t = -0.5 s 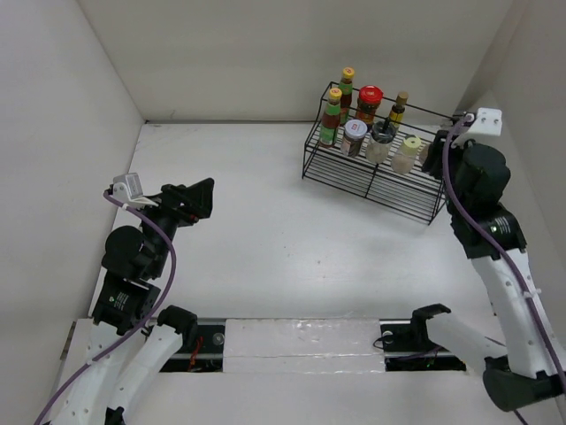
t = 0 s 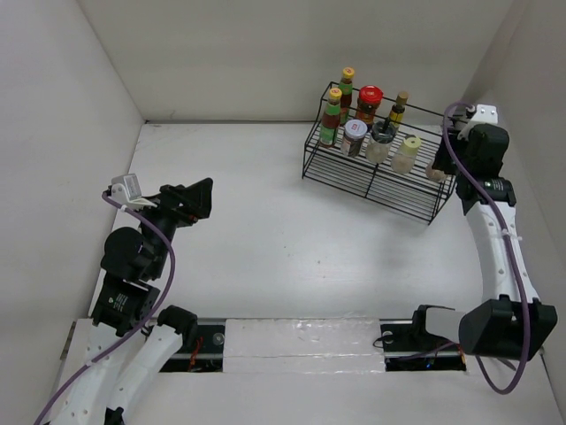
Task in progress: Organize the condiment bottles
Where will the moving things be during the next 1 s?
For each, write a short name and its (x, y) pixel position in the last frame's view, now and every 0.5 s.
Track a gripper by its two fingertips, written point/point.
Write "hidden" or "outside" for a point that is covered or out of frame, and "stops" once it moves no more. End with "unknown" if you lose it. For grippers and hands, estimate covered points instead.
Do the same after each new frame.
robot's right gripper: (439, 153)/(458, 155) (425, 157)/(456, 161) (419, 137)/(456, 133)

